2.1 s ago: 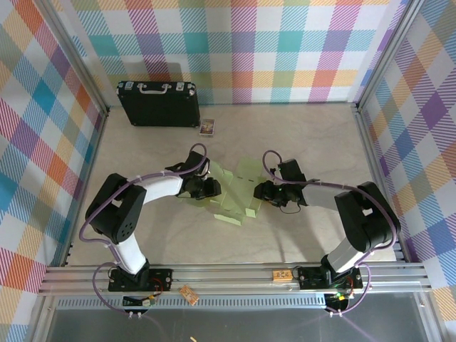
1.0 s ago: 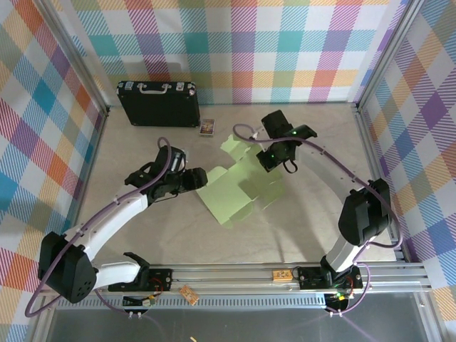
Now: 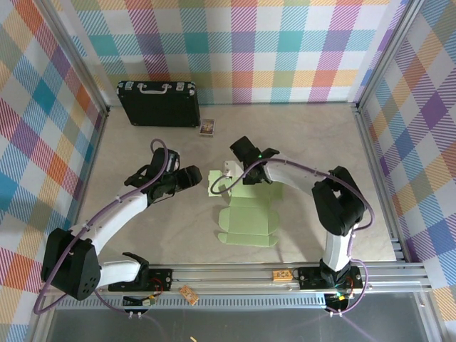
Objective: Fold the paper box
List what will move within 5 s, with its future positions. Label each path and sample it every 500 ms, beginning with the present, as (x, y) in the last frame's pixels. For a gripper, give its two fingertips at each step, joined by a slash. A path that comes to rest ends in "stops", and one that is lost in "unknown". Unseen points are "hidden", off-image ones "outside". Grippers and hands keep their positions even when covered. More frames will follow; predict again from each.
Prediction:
light green paper box: (247, 205) (246, 211) (244, 213) (241, 210) (237, 207) (238, 209) stops
robot's left gripper: (181, 181)/(197, 175) (180, 183)/(196, 177) (185, 185)/(200, 178) (179, 179)/(197, 176) (187, 176)/(206, 177) (186, 161)/(205, 172) (200, 185)/(214, 197) (207, 185)/(218, 198) (211, 191)/(220, 203) (213, 193)/(221, 205) (214, 195)/(221, 208)
robot's right gripper: (248, 172)/(248, 170) (238, 174)/(238, 171) (236, 178)/(236, 175) (232, 176)/(232, 174) (229, 181)/(229, 179) (232, 188)/(232, 186) (231, 190)/(231, 188) stops

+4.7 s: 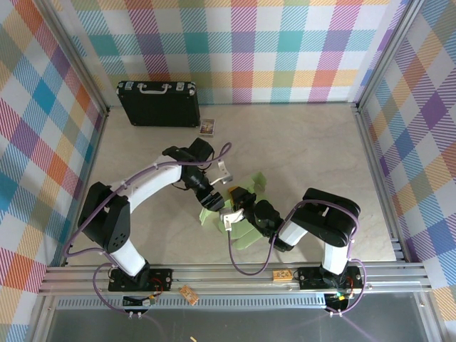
robot's left gripper: (213, 194)/(221, 207) (214, 195)/(222, 208) (217, 196)/(222, 206) (217, 194)/(222, 204) (216, 198)/(220, 206) (216, 197)/(219, 206) (217, 197)/(220, 206) (216, 196)/(219, 205) (215, 194)/(219, 203) (215, 191)/(219, 198) (215, 190)/(219, 196)
robot's right gripper: (230, 192)/(230, 189) (230, 191)/(230, 189) (230, 192)/(230, 188) (233, 198)/(234, 188) (242, 205)/(247, 189) (280, 174)/(299, 169) (283, 185)/(296, 188) (279, 187)/(290, 191) (276, 188)/(289, 192) (274, 188)/(287, 192) (275, 195)/(284, 198)

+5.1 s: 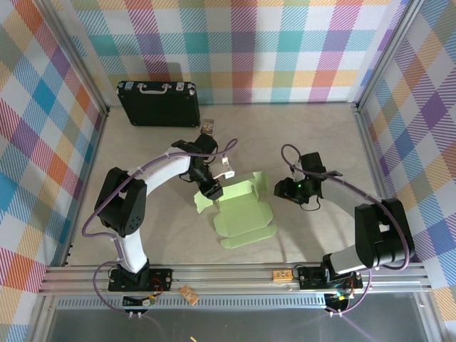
robot's right gripper: (276, 193)/(285, 197) (273, 175)/(279, 178) (264, 183)/(269, 185) (260, 186)/(266, 187) (259, 186)/(267, 185) (257, 189)/(264, 186) (249, 187)/(255, 183) (251, 182)/(257, 179) (251, 178)/(254, 177) stops

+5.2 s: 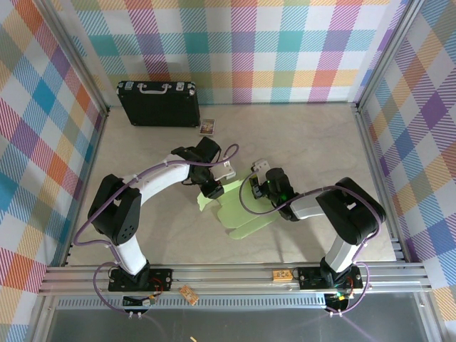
robot's left gripper: (216, 188)/(220, 194) (216, 188)/(220, 194) (216, 187)/(220, 194) (216, 182)/(222, 193) (192, 164)/(208, 172) (178, 181)/(192, 182) (184, 187)/(197, 188) (182, 189)/(195, 190) (198, 193)/(209, 196) (207, 195)/(217, 201) (205, 192)/(217, 197)

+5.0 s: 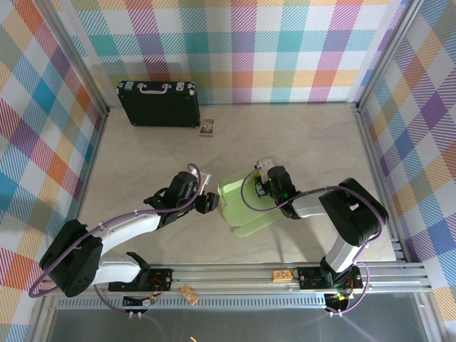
light green paper box: (248, 202) (249, 202) (249, 202) (247, 202) (245, 203) (243, 203) (239, 204) stops
robot's left gripper: (205, 192)/(217, 197) (210, 189)/(221, 194) (210, 196)/(222, 201) (217, 193)/(228, 200) (214, 189)/(225, 193) (214, 188)/(222, 191) (213, 186)/(218, 188) (210, 185)/(212, 186) (209, 186)/(212, 186) (210, 187)/(214, 188) (209, 189)/(216, 190)
robot's right gripper: (257, 176)/(258, 176) (257, 176)/(258, 176) (256, 176)/(258, 176) (256, 176)/(257, 176) (255, 177)/(256, 176) (254, 179)/(255, 178) (252, 181)/(253, 180) stops

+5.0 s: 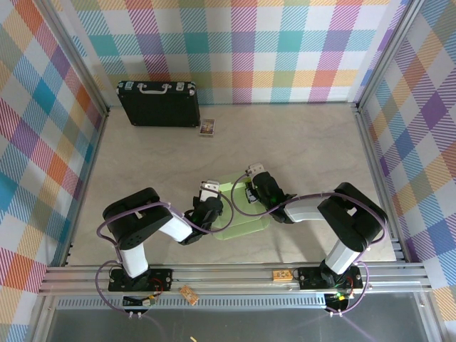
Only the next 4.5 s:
robot's left gripper: (209, 189)/(216, 190) (211, 189)/(212, 189) (208, 190)/(216, 191) (206, 189)/(219, 192) (200, 195)/(213, 197) (202, 189)/(211, 190) (208, 187)/(208, 187) (205, 187)/(206, 187) (209, 185)/(209, 185) (217, 184)/(218, 185)
robot's right gripper: (249, 182)/(251, 182) (249, 182)/(251, 182) (250, 182)/(251, 182) (250, 182)/(251, 182) (250, 182)/(251, 181) (250, 182)/(251, 182) (249, 183)/(251, 182) (245, 187)/(260, 181) (244, 179)/(265, 170) (235, 177)/(250, 171)

